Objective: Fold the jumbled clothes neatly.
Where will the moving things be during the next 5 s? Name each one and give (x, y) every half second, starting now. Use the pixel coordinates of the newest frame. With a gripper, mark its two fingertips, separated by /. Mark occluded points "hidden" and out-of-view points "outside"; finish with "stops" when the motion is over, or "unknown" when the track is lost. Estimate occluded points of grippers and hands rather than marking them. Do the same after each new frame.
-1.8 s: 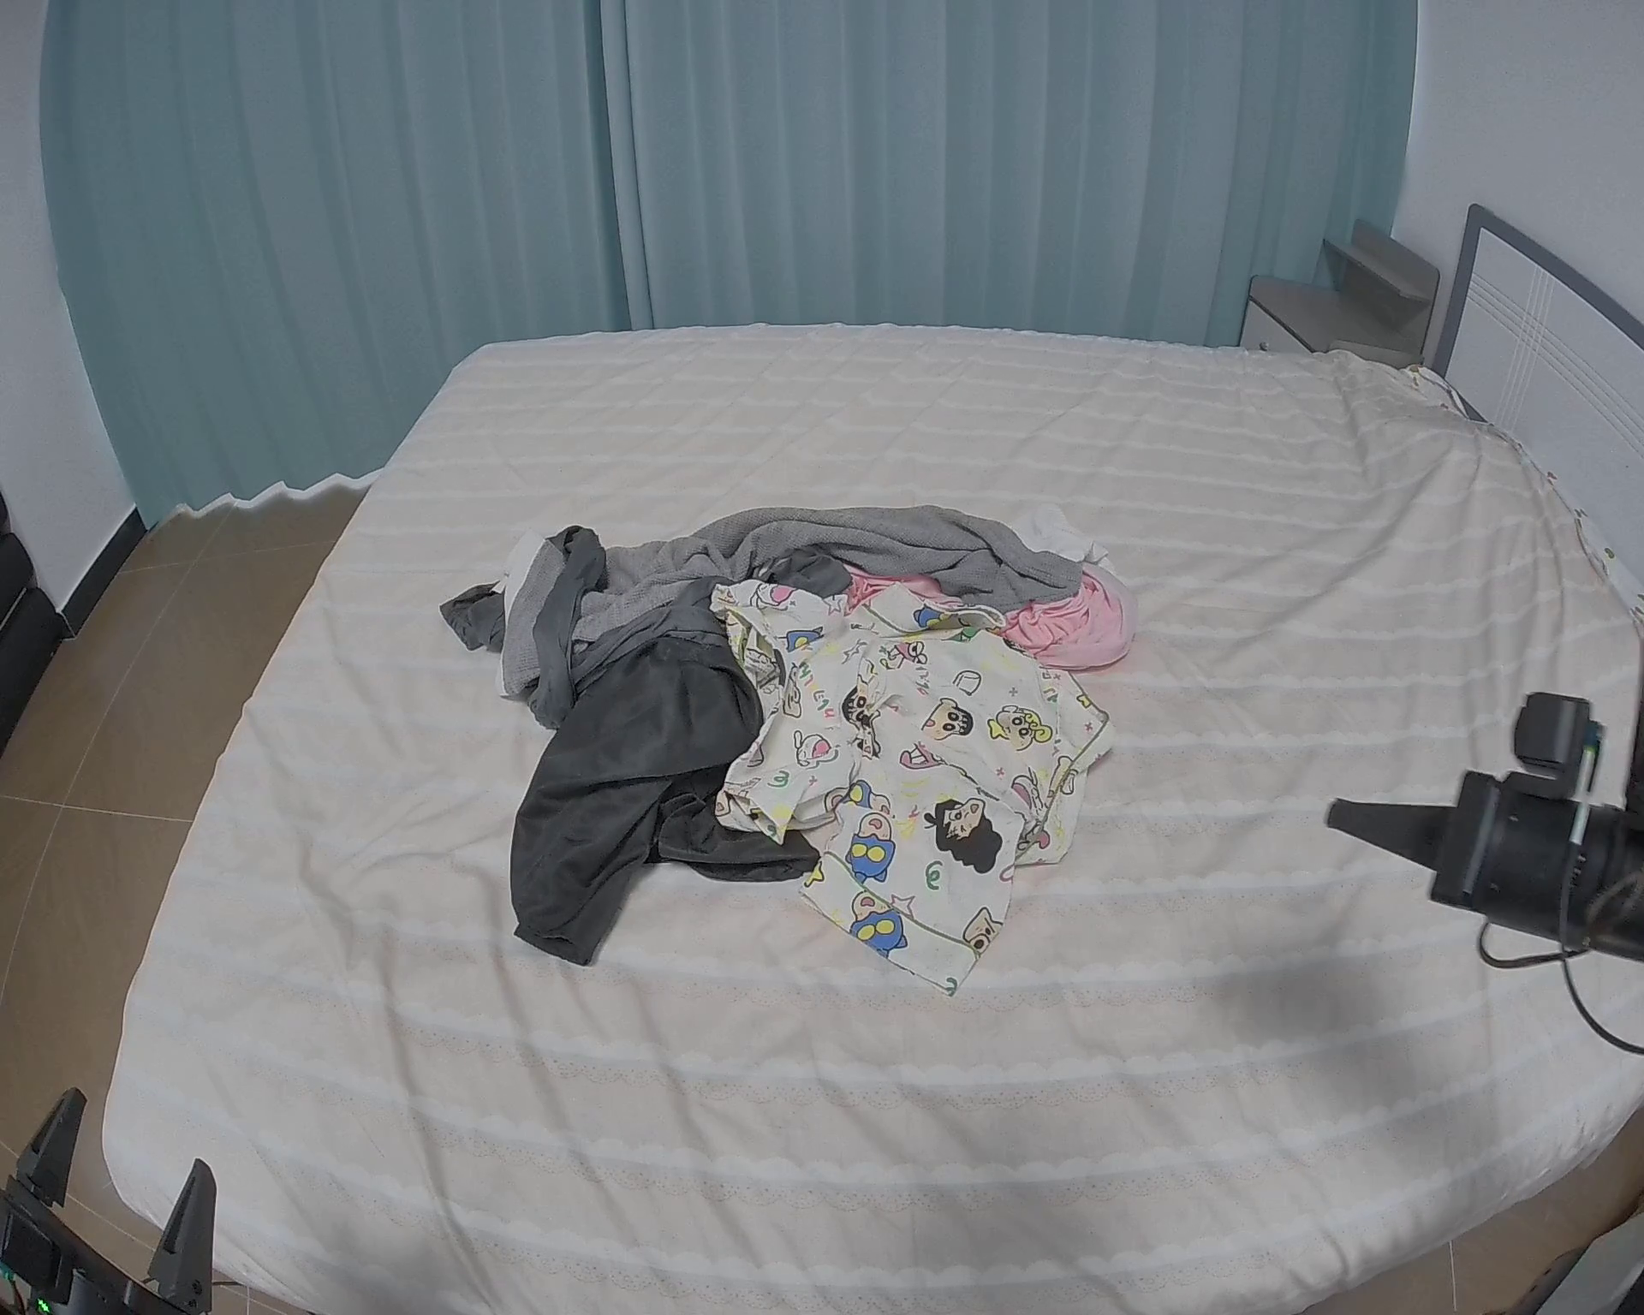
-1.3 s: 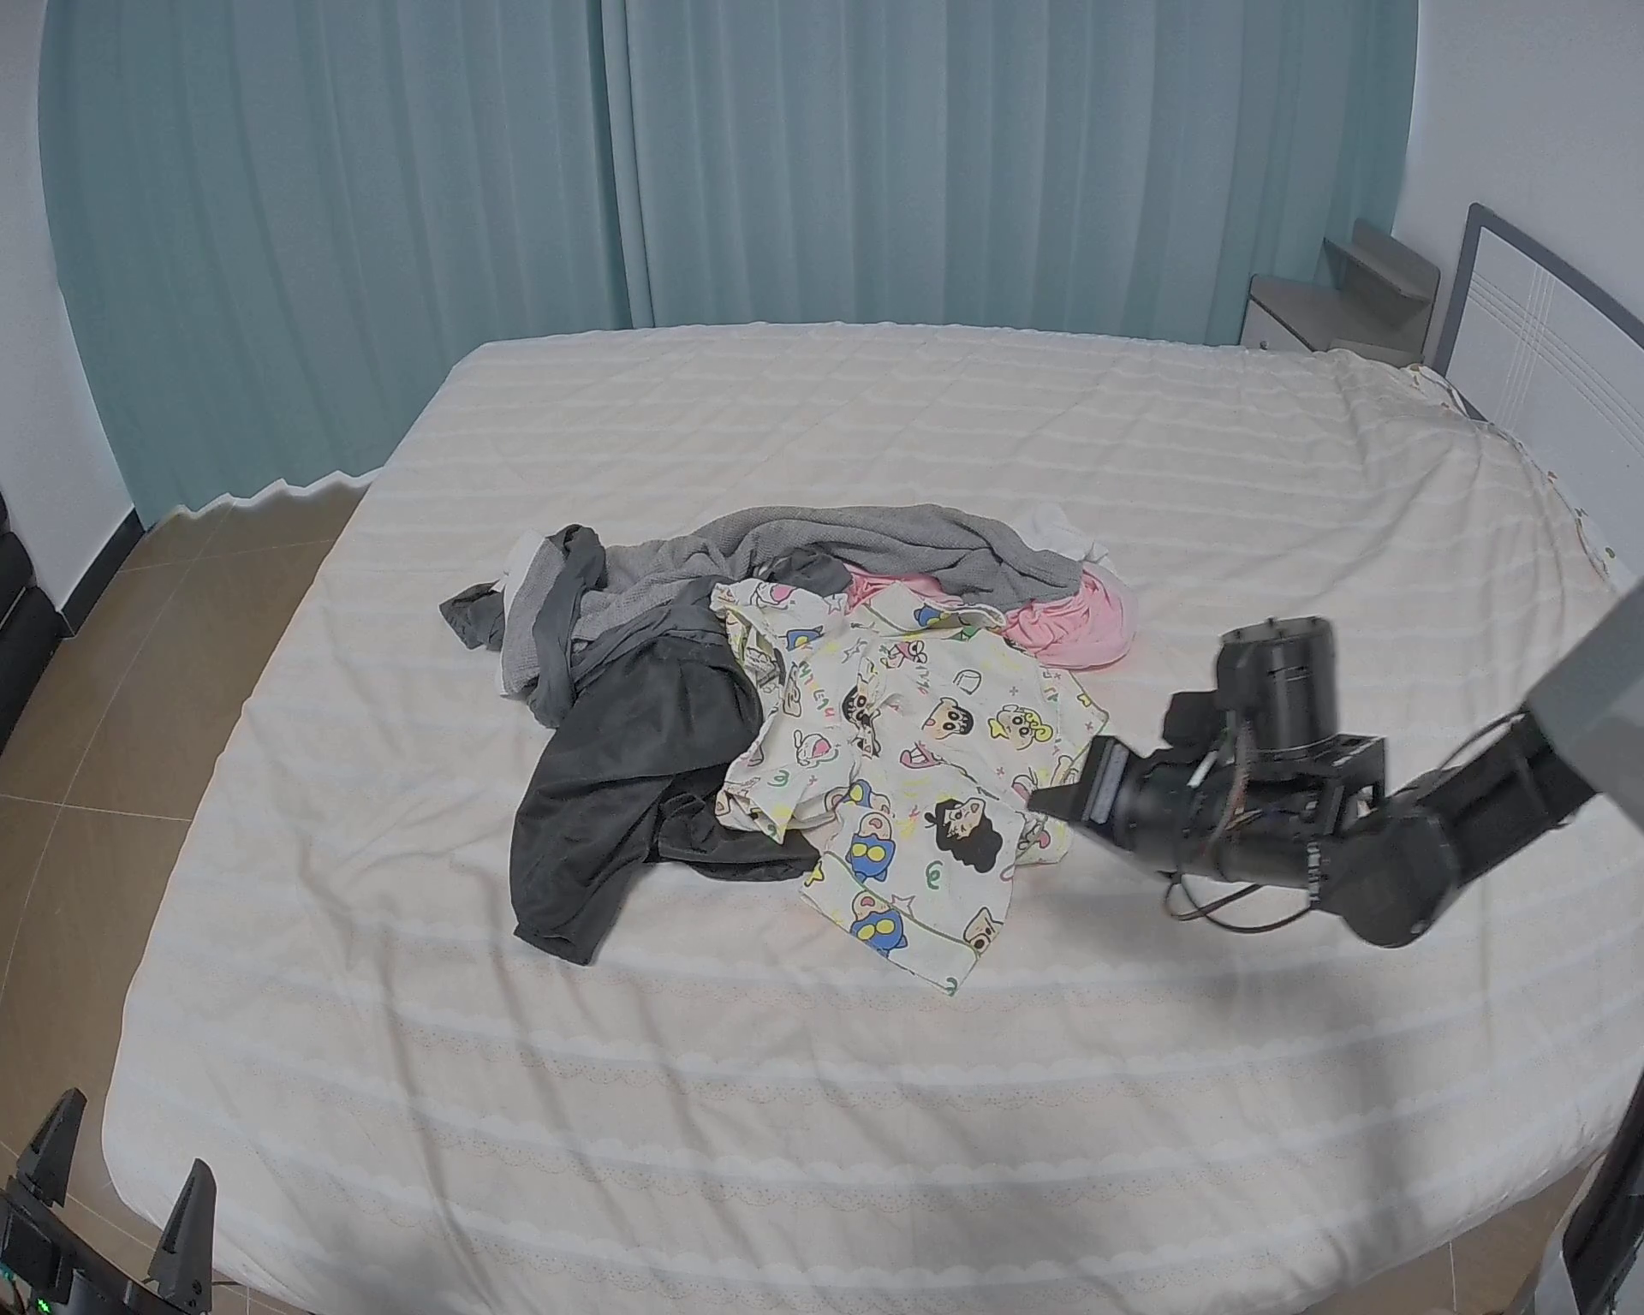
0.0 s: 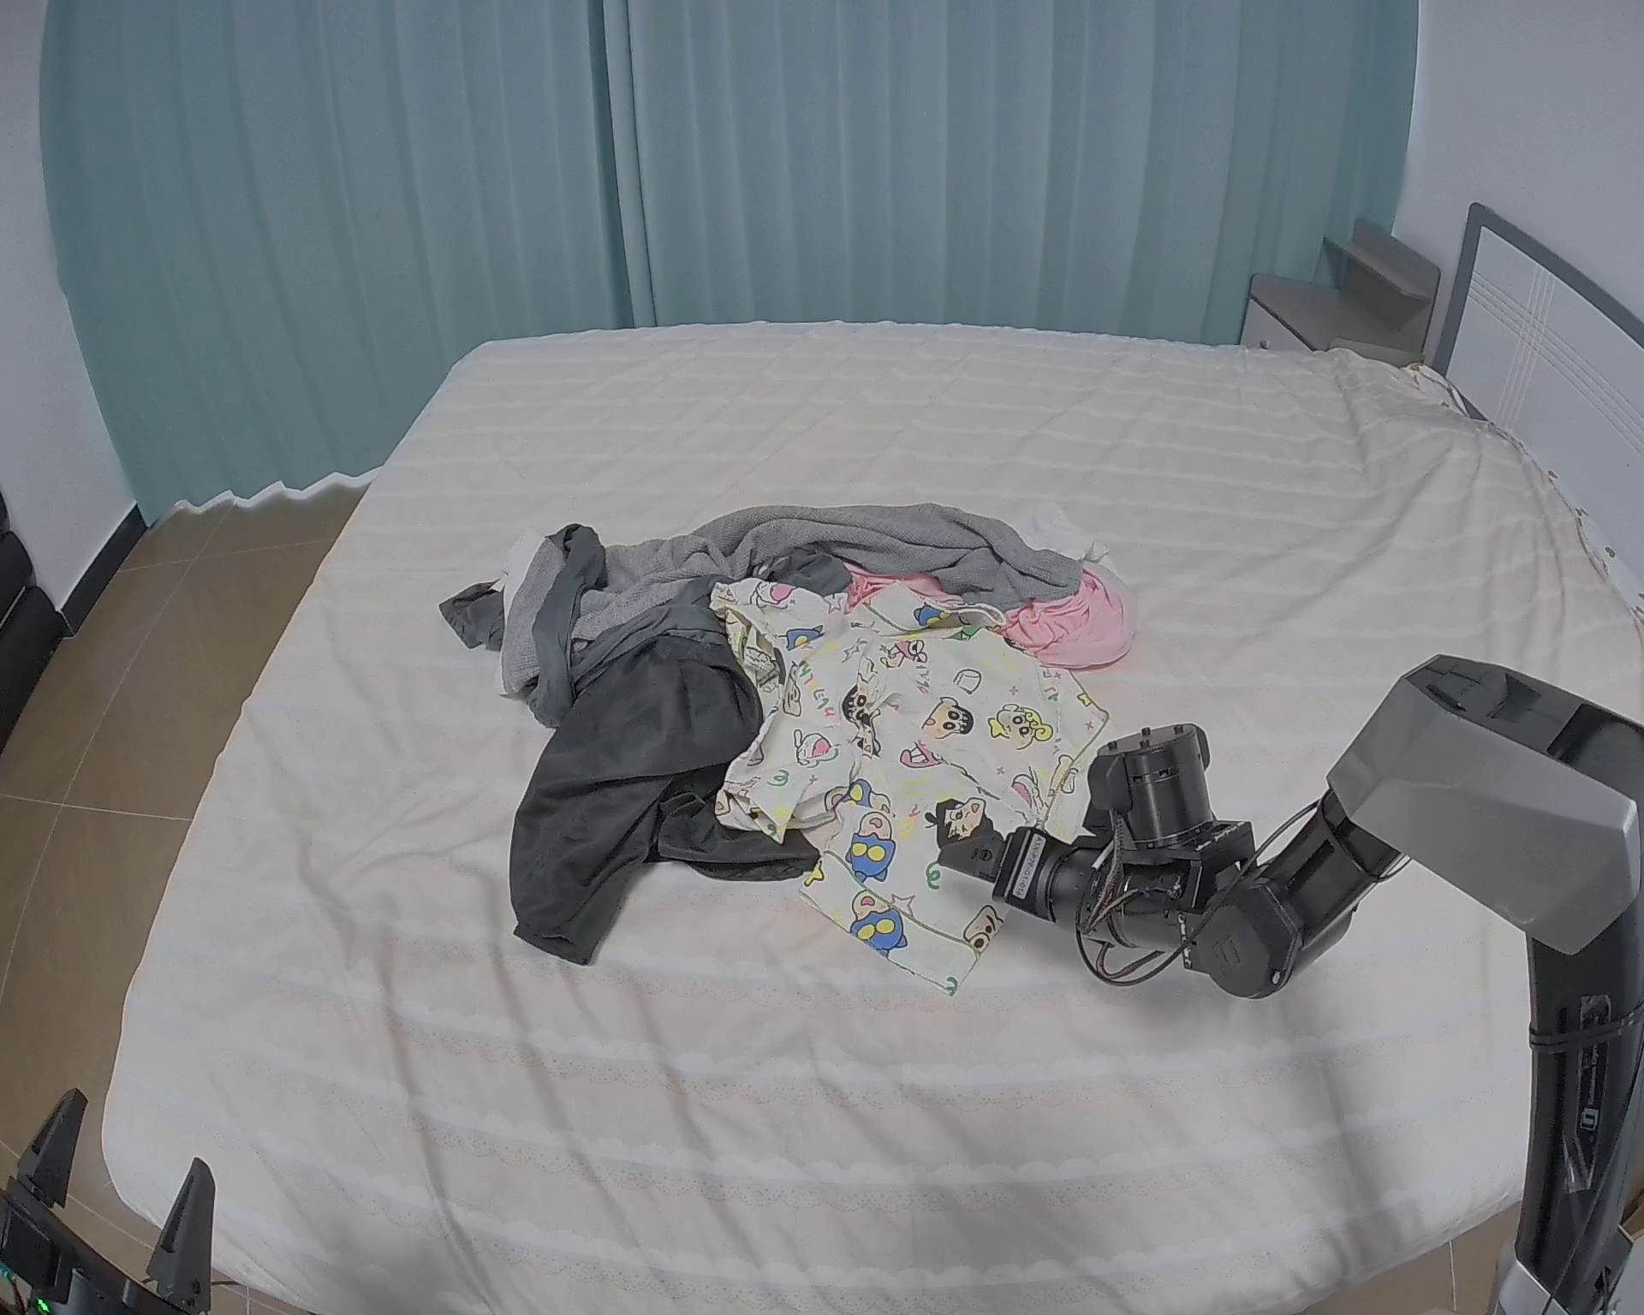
white cartoon-print pajama shirt: (912, 760) (912, 760) (912, 760) (923, 743) (934, 726) (945, 709) (997, 642) (981, 629) (930, 596) (938, 590) (946, 584)
robot's left gripper: (80, 1103)/(196, 1171) (80, 1103)/(196, 1171) (80, 1103)/(196, 1171) (80, 1103)/(197, 1172) outside/(101, 1117) (168, 943)/(272, 1111) (440, 981)/(535, 1140) (625, 1096)/(710, 1253) (626, 1019)/(750, 1132) (615, 930)/(760, 984) (599, 872)/(747, 909)
robot's right gripper: (944, 843)/(1036, 887) (895, 829)/(984, 867) (909, 849)/(914, 851) (931, 804)/(935, 806) (960, 638)/(964, 641) (980, 419)/(983, 425) (1037, 167)/(1038, 177) (981, 20)/(981, 34) outside outside outside

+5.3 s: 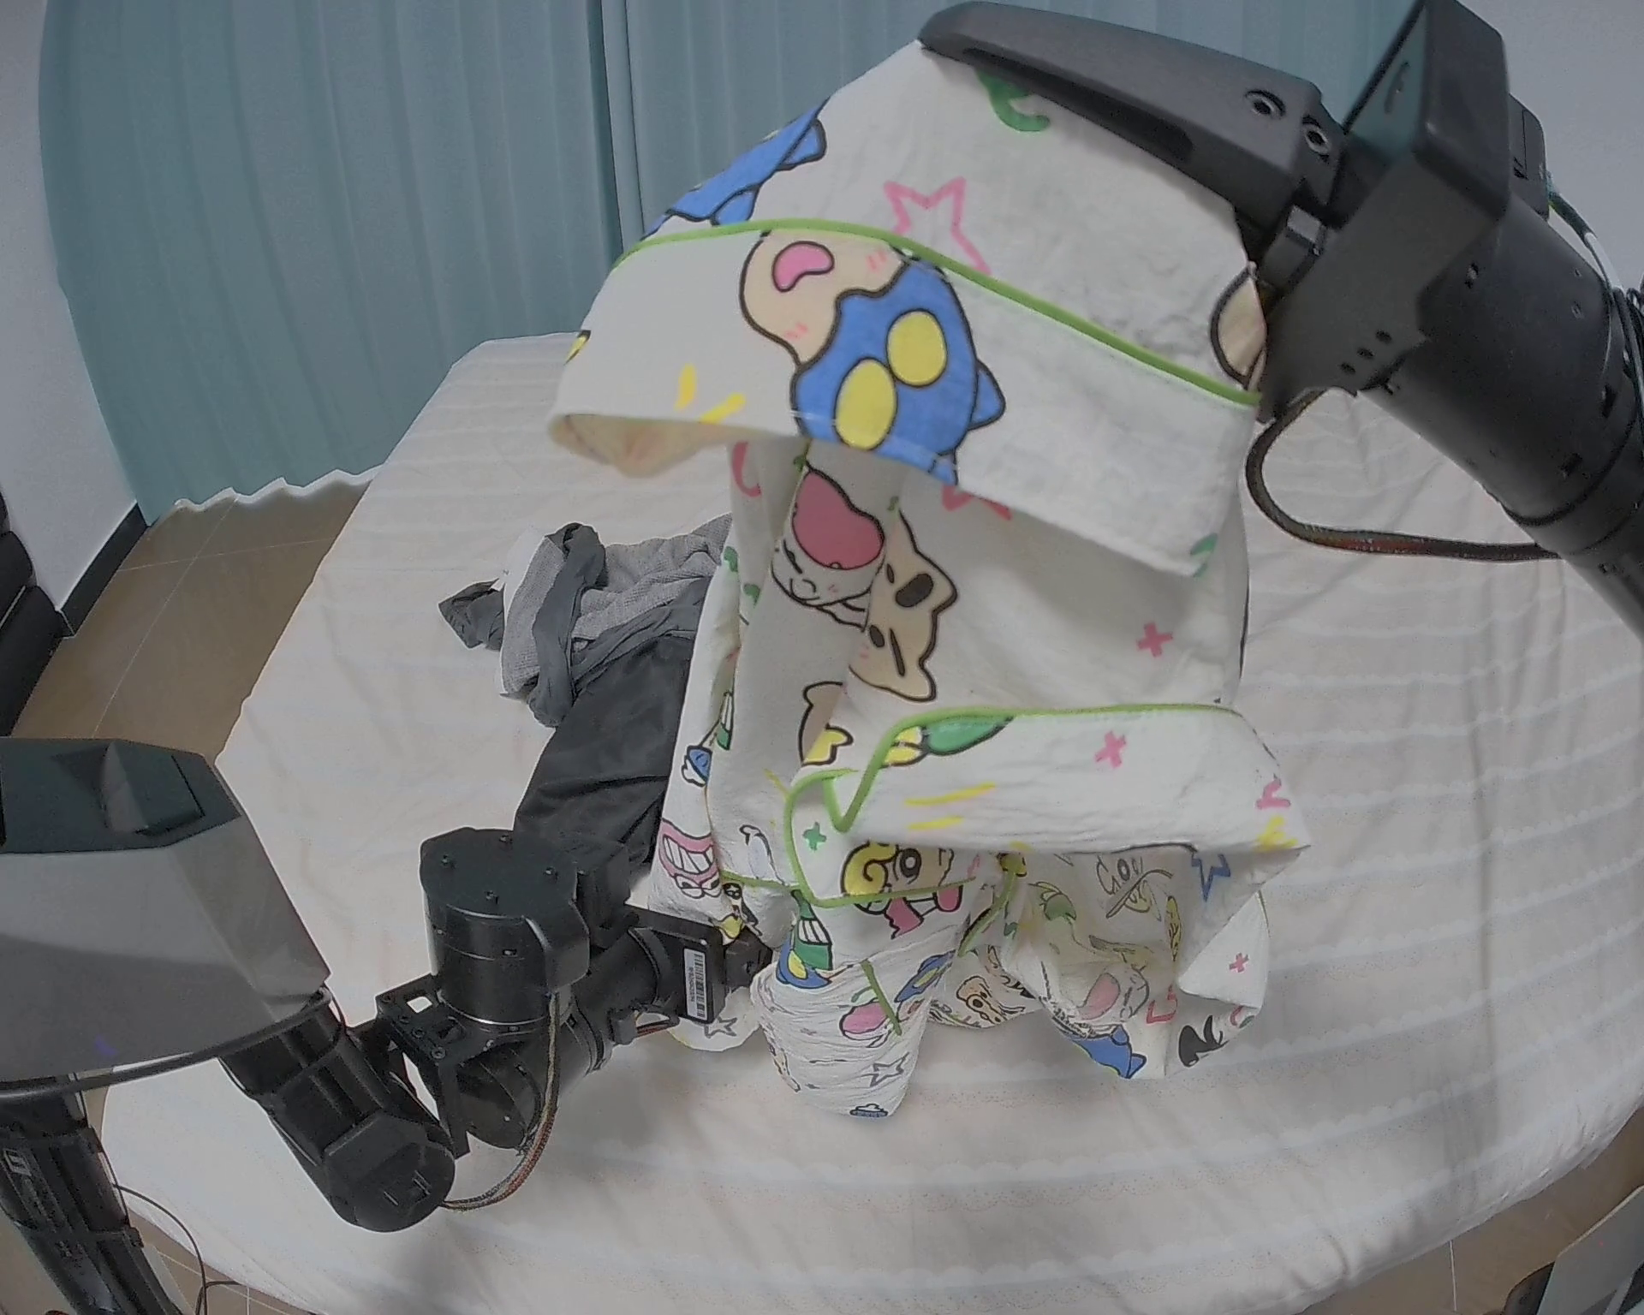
white cartoon-print pajama shirt: (950, 580) (1007, 596) (1007, 673) (941, 601) (886, 539) (886, 602) (890, 617) (896, 619) (902, 621) (912, 614) (925, 601)
robot's left gripper: (615, 862)/(762, 894) (672, 860)/(678, 861) (514, 689)/(520, 688) (411, 470)/(417, 468) (250, 348)/(256, 346) (243, 473)/(248, 472) (230, 490)/(235, 489) (226, 491)/(231, 489) (233, 496)/(238, 494) stops
robot's right gripper: outside (1054, 42)/(1054, 53) (1193, 177)/(1194, 184) (1281, 178)/(1281, 185) (1361, 143)/(1360, 151) (1367, 172)/(1366, 180) (1395, 159)/(1393, 167) (1417, 150)/(1415, 158) (1417, 152)/(1415, 161) (1420, 137)/(1419, 145) (1428, 110)/(1426, 119)

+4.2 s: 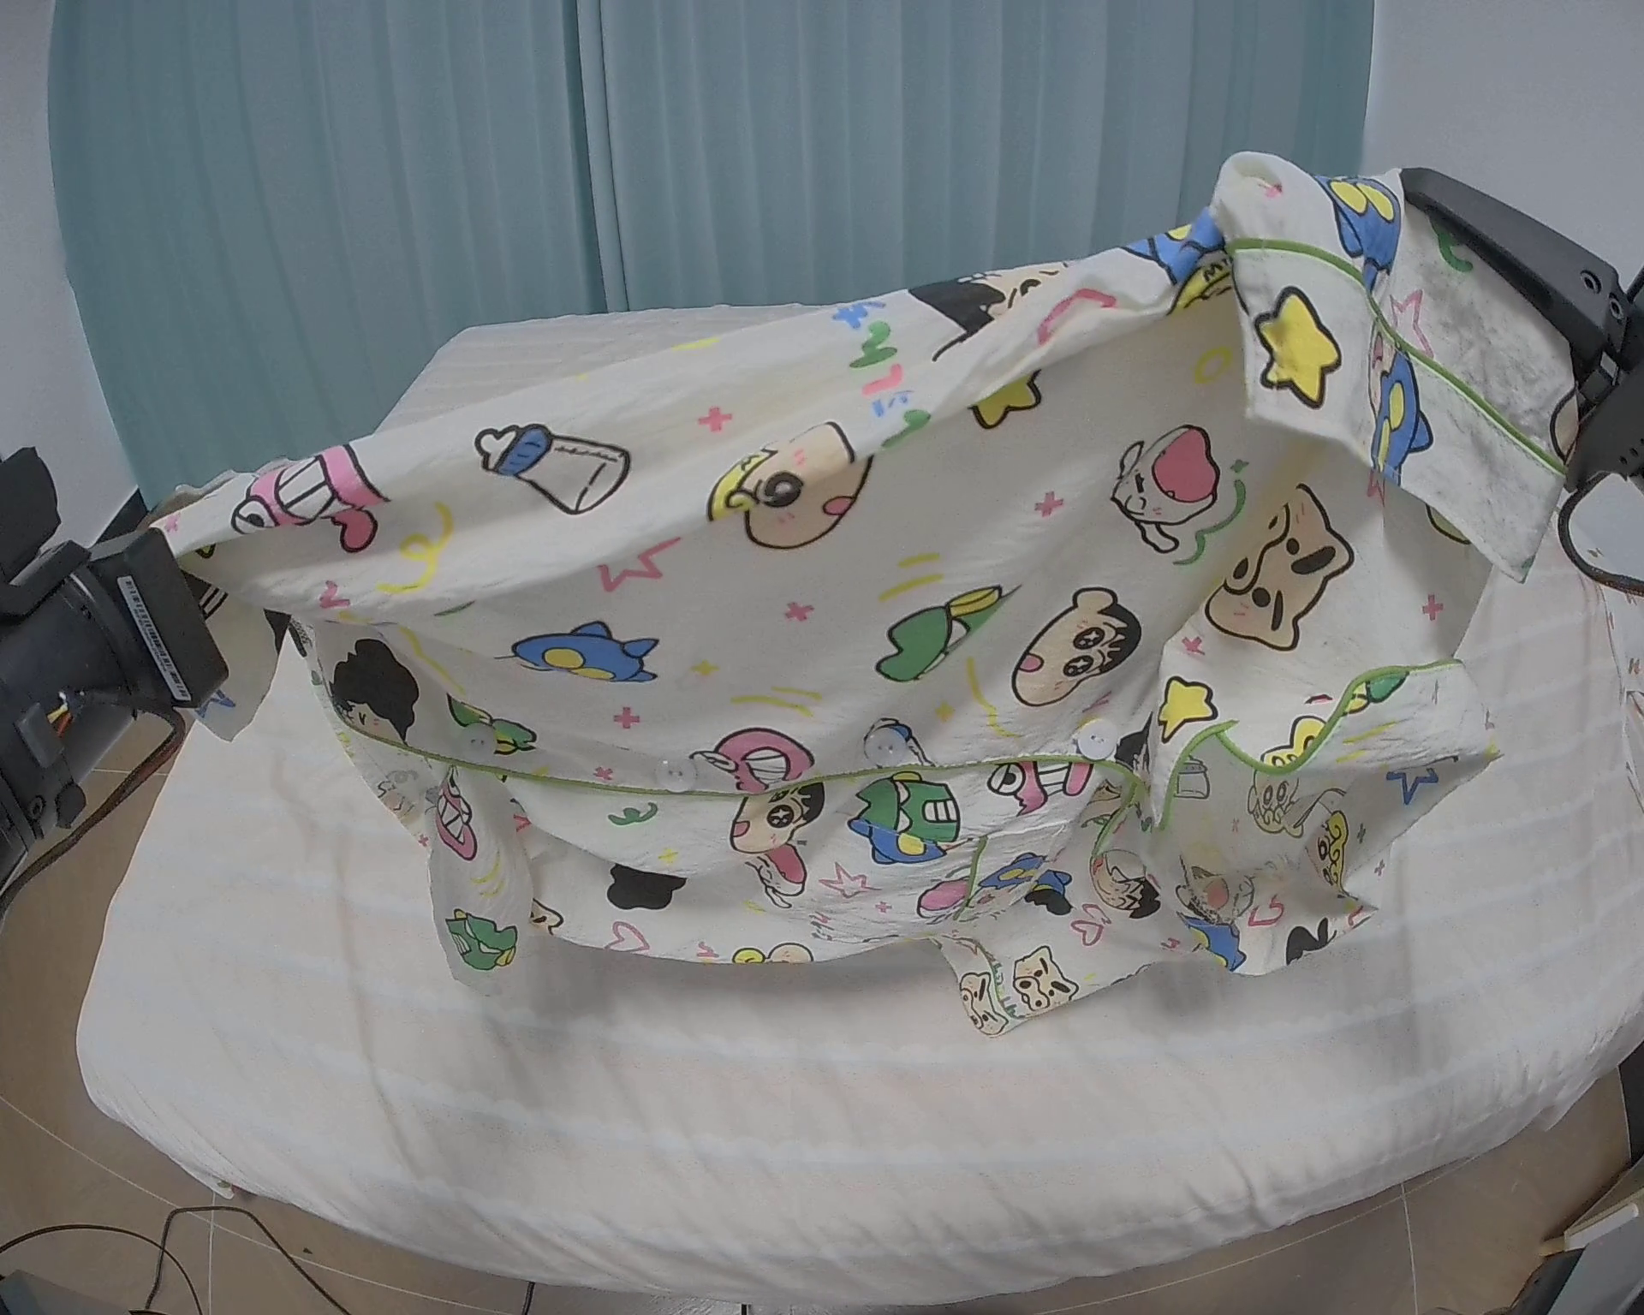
white cartoon-print pajama shirt: (904, 622) (917, 609) (930, 594) (942, 582) (961, 576) (971, 681) (963, 797) (950, 868) (936, 913) (920, 966) (911, 1000)
robot's left gripper: (236, 497)/(241, 495) (242, 497)/(247, 496) (241, 496)/(246, 495) (244, 519)/(249, 517) (238, 540)/(242, 539) (255, 642)/(260, 642) (378, 818)/(383, 818) (491, 801)/(497, 801) (576, 788)/(582, 788) (600, 792)/(605, 792) (615, 801)/(620, 801)
robot's right gripper: (1417, 150)/(1415, 158) (1424, 126)/(1422, 134) (1430, 102)/(1428, 110) (1447, 93)/(1445, 100) (1484, 98)/(1482, 106) (1500, 165)/(1498, 173) (1338, 402)/(1338, 408) (1247, 482)/(1248, 487) (1208, 510)/(1210, 514) (1151, 593)/(1154, 596) (1104, 664)/(1106, 666)

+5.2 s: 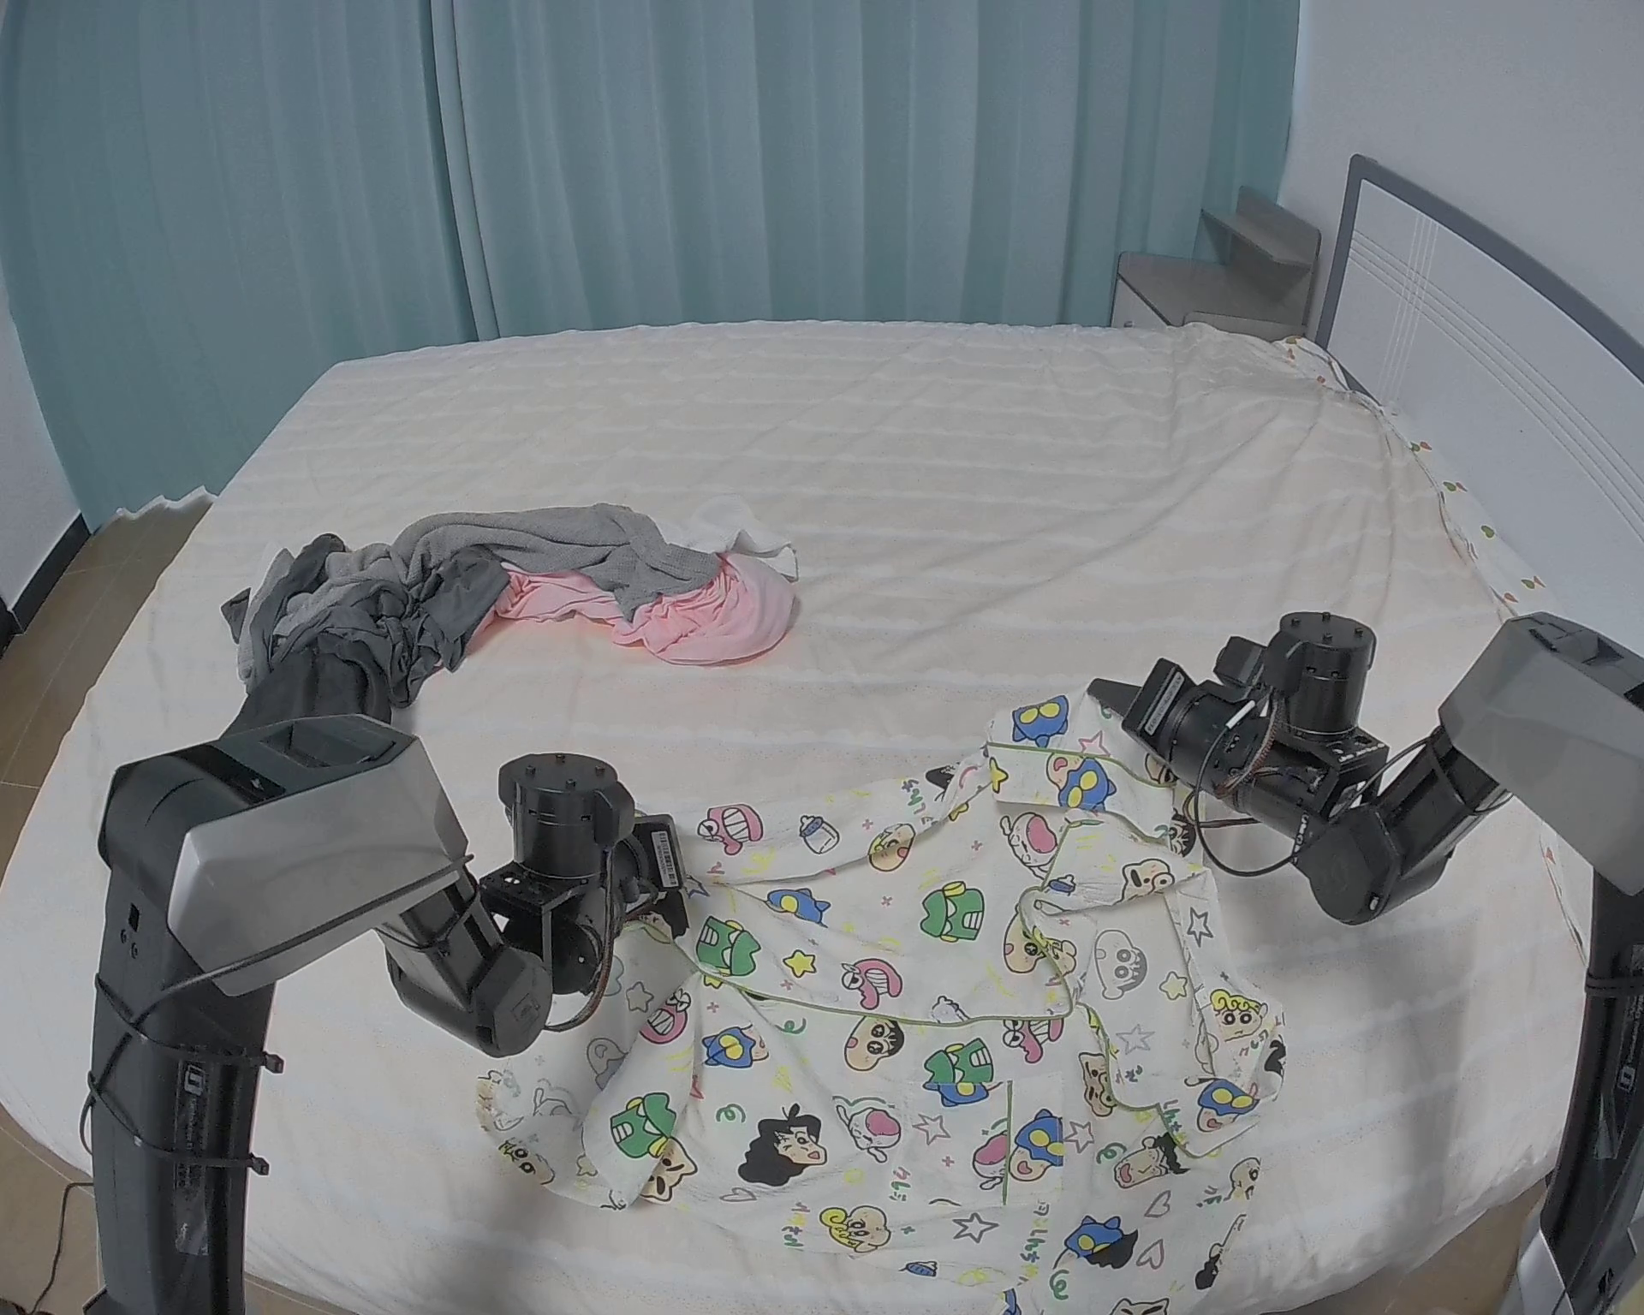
robot's left gripper: (618, 808)/(623, 807) (543, 781)/(649, 758) (464, 728)/(562, 691) (427, 729)/(522, 689) (464, 834)/(570, 811) (590, 1066)/(706, 1023) (563, 1137)/(673, 1075) (585, 1139)/(696, 1081) (598, 1138)/(707, 1079) (604, 1149)/(713, 1091) (631, 1103)/(637, 1100)
robot's right gripper: (1091, 677)/(1093, 680) (1082, 628)/(1131, 693) (1145, 557)/(1158, 656) (1174, 567)/(1187, 673) (1198, 688)/(1241, 781) (1282, 724)/(1314, 821) (1306, 746)/(1331, 842) stops

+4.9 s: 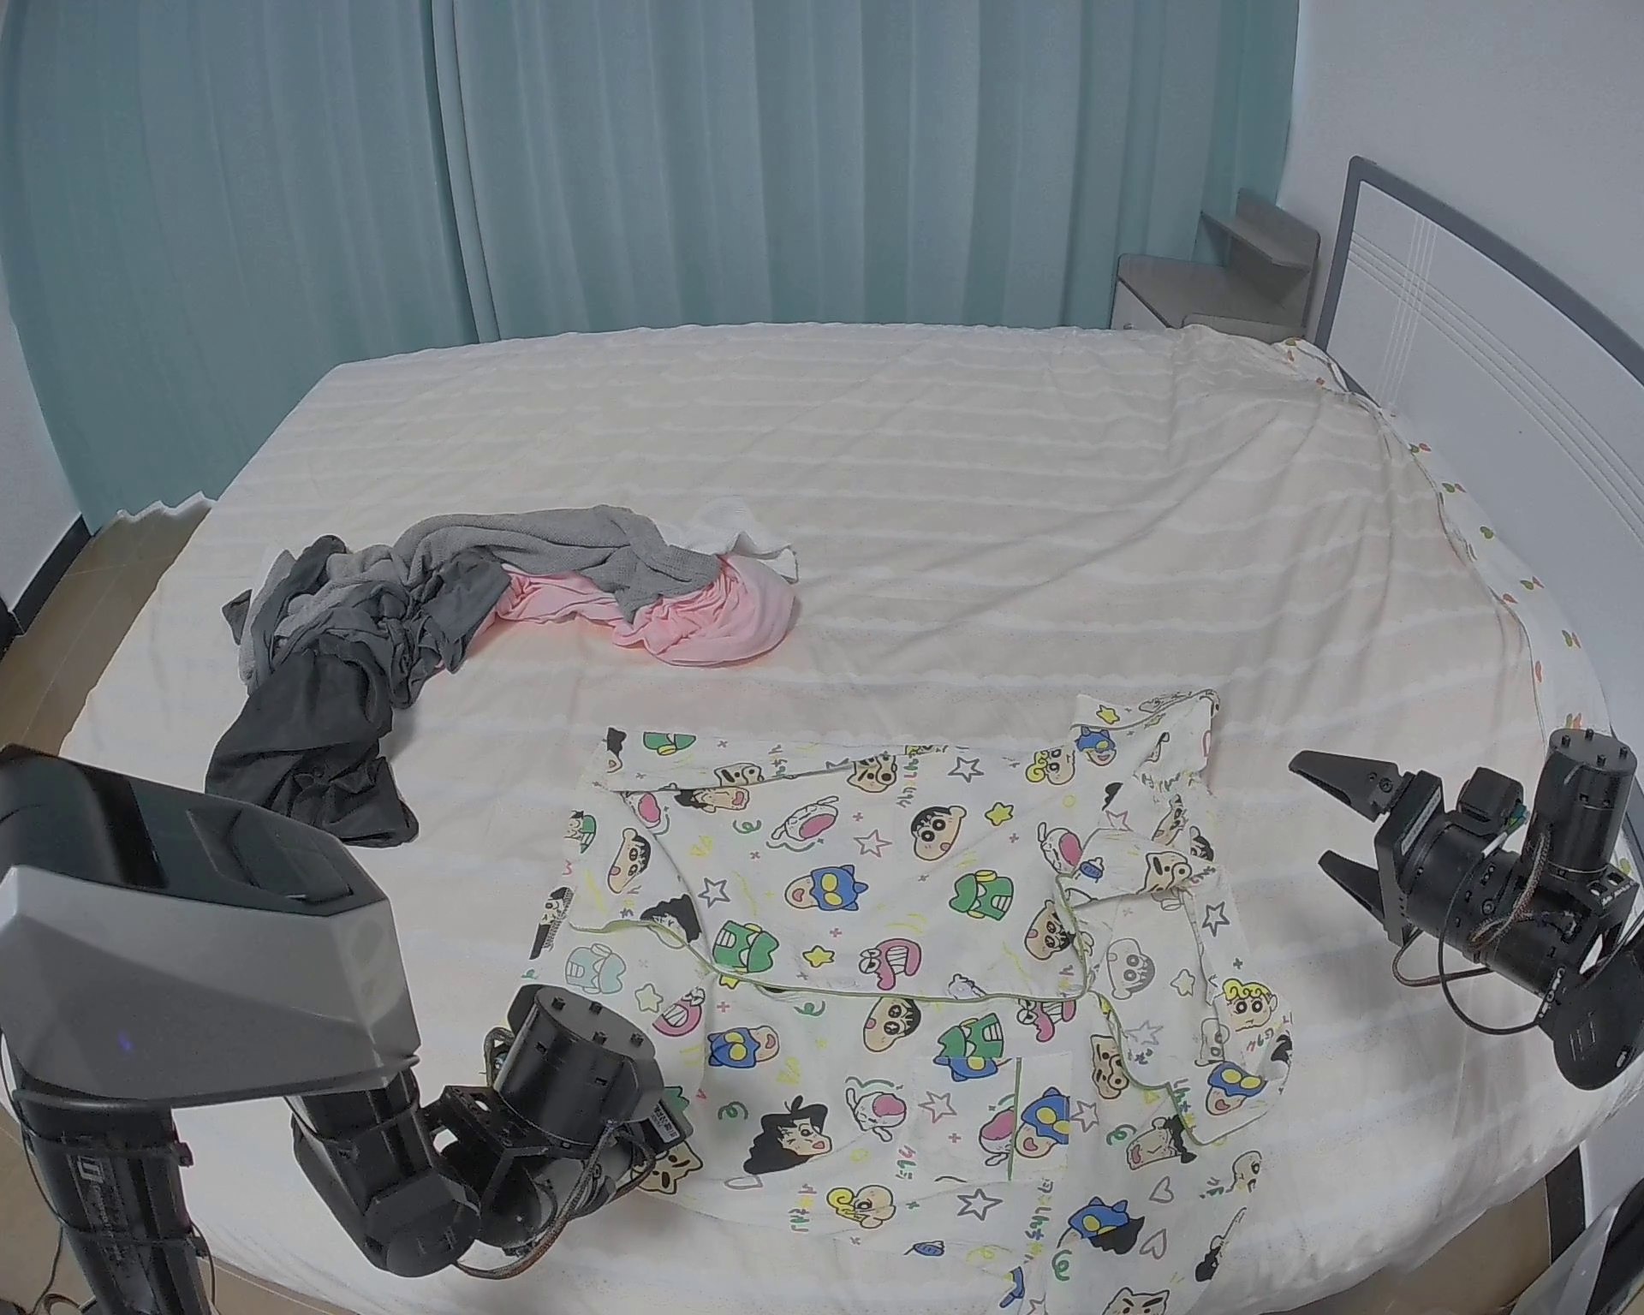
white cartoon-print pajama shirt: (907, 989) (905, 989) (901, 985) (899, 985) (899, 986) (899, 986) (902, 985) (916, 980) (929, 975) stops
robot's left gripper: (629, 1109)/(650, 1097) (595, 1036)/(600, 1033) (510, 939)/(515, 937) (496, 955)/(509, 949) (444, 979)/(532, 926) (428, 1024)/(502, 964) (424, 1018)/(492, 951) (425, 1018)/(490, 948) (425, 1021)/(490, 951) (425, 1022)/(491, 953) (441, 1030)/(507, 959)
robot's right gripper: (1299, 751)/(1325, 845) (1299, 750)/(1325, 845) (1301, 747)/(1326, 841) (1306, 753)/(1335, 843) (1261, 865)/(1327, 901) (1187, 900)/(1262, 915) (1201, 915)/(1217, 917) (1263, 887)/(1267, 888) (1315, 866)/(1319, 867) (1305, 831)/(1362, 852) (1296, 945)/(1355, 973)

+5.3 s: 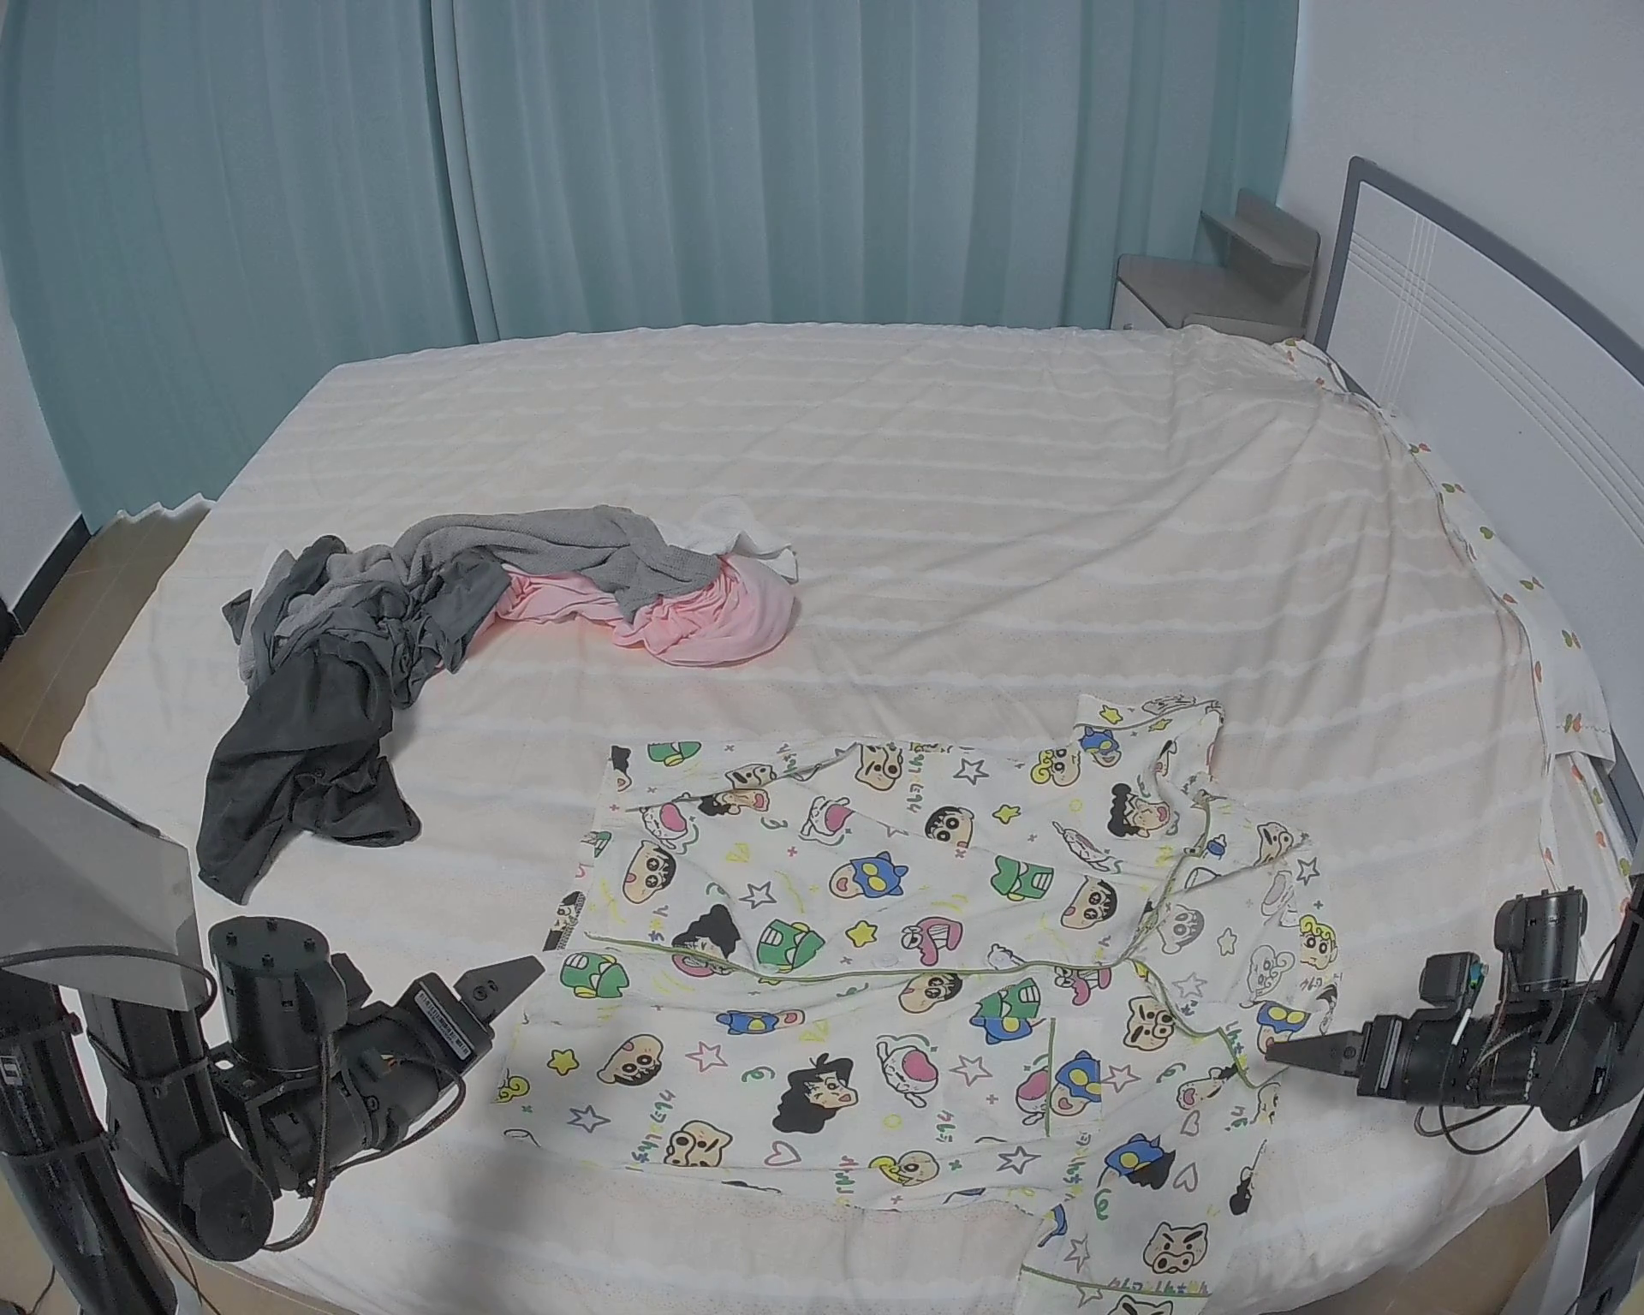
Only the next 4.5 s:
white cartoon-print pajama shirt: (938, 971) (936, 944) (934, 918) (932, 896) (932, 896) (932, 896) (932, 896) (932, 896) (939, 898) (948, 901)
robot's left gripper: (466, 1040)/(534, 968) (473, 1044)/(541, 970) (473, 1044)/(540, 970) (472, 1044)/(540, 970) (471, 1044)/(539, 971) (482, 1064)/(553, 994) (484, 1068)/(555, 999) (482, 1068)/(554, 998) (478, 1066)/(550, 996) (520, 1101)/(604, 1041)
robot's right gripper: (1271, 1048)/(1332, 1060) (1239, 1045)/(1303, 1048) (1162, 1068)/(1233, 1074) (1177, 1071)/(1194, 1074) (1230, 1068)/(1234, 1069) (1250, 1075)/(1253, 1076) (1172, 1098)/(1240, 1107) (1116, 1077)/(1186, 1083) (1180, 1089)/(1183, 1089) (1224, 1105)/(1226, 1105)

